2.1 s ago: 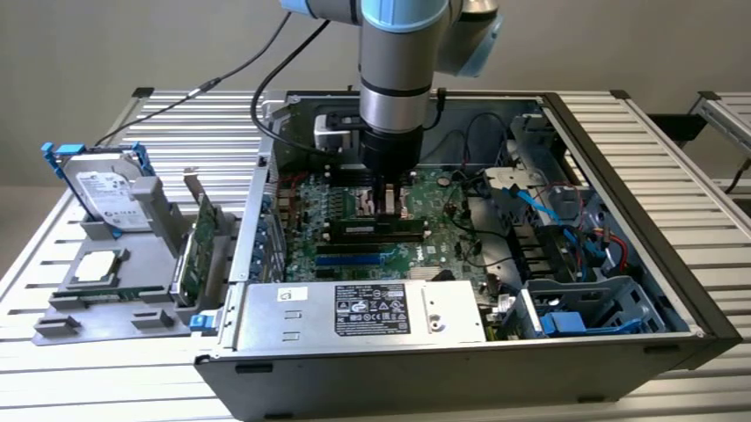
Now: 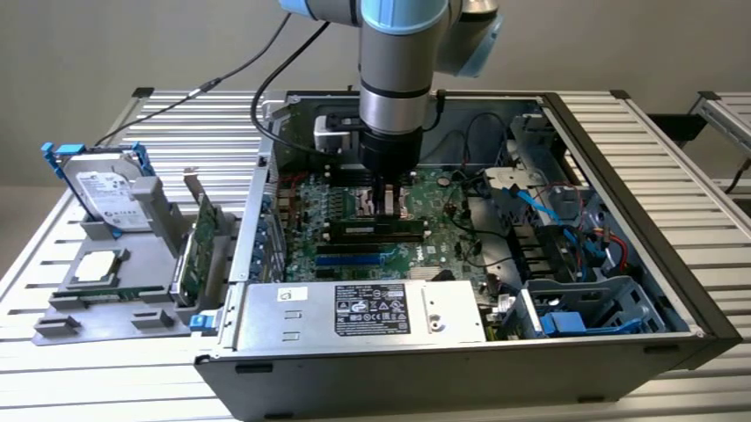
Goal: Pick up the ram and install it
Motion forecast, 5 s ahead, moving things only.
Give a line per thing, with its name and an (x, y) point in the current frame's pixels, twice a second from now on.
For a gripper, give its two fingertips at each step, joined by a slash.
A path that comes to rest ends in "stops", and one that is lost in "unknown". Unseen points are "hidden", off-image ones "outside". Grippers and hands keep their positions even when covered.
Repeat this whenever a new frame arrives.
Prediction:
gripper: (381, 230)/(381, 232) (381, 230)/(381, 232) (381, 231)/(381, 233) (381, 232)/(381, 234) (380, 230)/(381, 237) (380, 224)/(381, 241) (379, 216)/(382, 242) (379, 212)/(381, 238) (378, 207)/(380, 233) (378, 208)/(380, 227) (379, 213)/(379, 220)

